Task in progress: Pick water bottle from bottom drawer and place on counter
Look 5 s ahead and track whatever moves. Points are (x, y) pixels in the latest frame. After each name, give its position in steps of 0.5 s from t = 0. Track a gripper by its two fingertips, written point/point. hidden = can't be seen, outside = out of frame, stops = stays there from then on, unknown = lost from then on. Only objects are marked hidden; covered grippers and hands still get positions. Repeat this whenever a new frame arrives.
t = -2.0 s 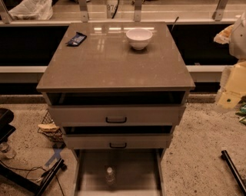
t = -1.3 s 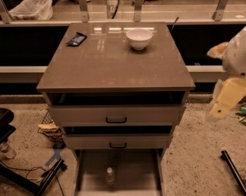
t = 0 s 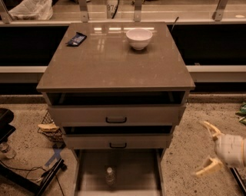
robot gripper: (200, 122)/(193, 175) (199, 130)/(194, 185) (193, 135)/(190, 190) (184, 139)/(182, 191) (170, 146)/(170, 193) (154, 154)/(156, 194) (145, 162)/(145, 194) (144, 162)/(143, 194) (137, 160)/(136, 194) (129, 157)/(125, 193) (123, 156)/(117, 192)

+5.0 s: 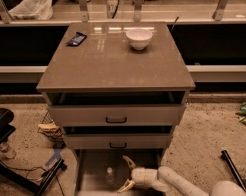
clear plastic water bottle: (110, 176) (110, 176) (110, 176) (110, 176) (109, 176) (109, 179) (113, 180) (125, 167) (135, 153) (138, 146) (140, 139)
robot gripper: (123, 156)/(117, 192) (118, 156)/(112, 191) (110, 162)/(106, 186) (106, 167)/(104, 181) (106, 168)/(104, 180) (105, 169)/(104, 183) (110, 170)/(108, 185) (122, 156)/(120, 171) (133, 140)/(129, 155) (135, 132)/(131, 148) (136, 125)/(132, 142)

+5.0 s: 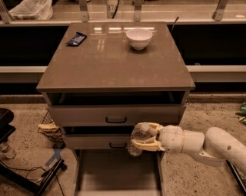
clear plastic water bottle: (140, 139) (140, 114) (135, 82) (119, 54) (104, 39) (102, 38) (100, 36) (94, 41) (89, 45) (88, 49) (88, 53)
robot gripper: (136, 125)/(132, 142) (138, 98)/(130, 117) (134, 64)/(125, 84) (116, 34)/(108, 55) (100, 21)/(93, 39) (97, 20)/(91, 37) (93, 20)/(89, 35) (89, 24)/(83, 38) (84, 29)/(78, 41) (84, 33)/(77, 46) (83, 37)/(77, 50)

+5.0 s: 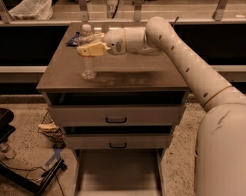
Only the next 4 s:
robot gripper: (83, 37)/(77, 50) (83, 38)/(77, 51) (83, 38)/(77, 51) (84, 38)/(77, 51) (84, 38)/(77, 51) (84, 38)/(77, 51) (84, 38)/(77, 51) (84, 36)/(78, 53) (85, 33)/(81, 62)

